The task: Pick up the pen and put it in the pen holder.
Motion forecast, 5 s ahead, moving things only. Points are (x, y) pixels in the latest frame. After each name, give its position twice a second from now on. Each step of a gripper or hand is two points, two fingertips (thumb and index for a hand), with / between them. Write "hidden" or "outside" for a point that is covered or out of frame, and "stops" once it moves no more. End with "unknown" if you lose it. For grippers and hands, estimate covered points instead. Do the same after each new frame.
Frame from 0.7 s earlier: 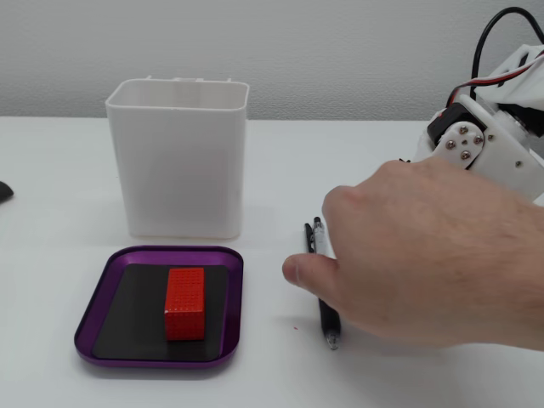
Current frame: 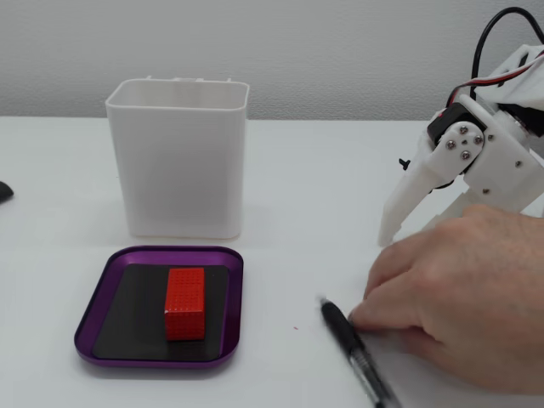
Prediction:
black and clear pen: (360, 364) (351, 356) (341, 324) (331, 277) (331, 277) (331, 277) (331, 277) (331, 277) (332, 277) (341, 278) (334, 171)
white robot gripper: (382, 246)/(392, 258) (382, 246)/(392, 258) (382, 246)/(392, 258) (382, 246)/(392, 258) (379, 244)/(389, 255) (364, 223)/(381, 236) (337, 183)/(389, 204) (294, 226)/(366, 240) (293, 256)/(356, 266) (328, 270)/(357, 274) (326, 167)/(348, 173)
human hand: (354, 320)/(368, 299) (372, 381)/(329, 367) outside outside outside outside outside outside outside outside outside

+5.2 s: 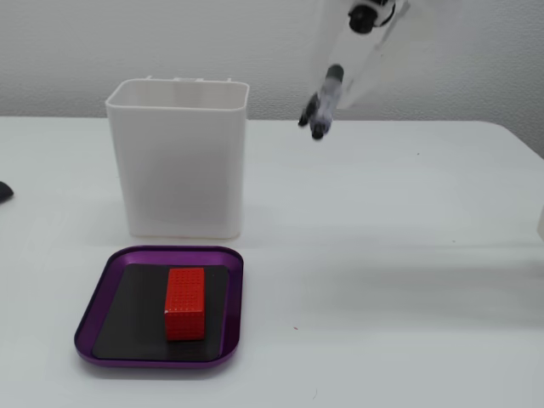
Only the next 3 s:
black and clear pen: (326, 100) (207, 2) (148, 5) (126, 1) (102, 44) (96, 53) (163, 143)
white robot gripper: (320, 99)/(342, 106) (212, 0)/(228, 10) (163, 0)/(171, 19) (130, 0)/(135, 15) (110, 37)/(115, 58) (107, 45)/(112, 68) (105, 46)/(117, 75)

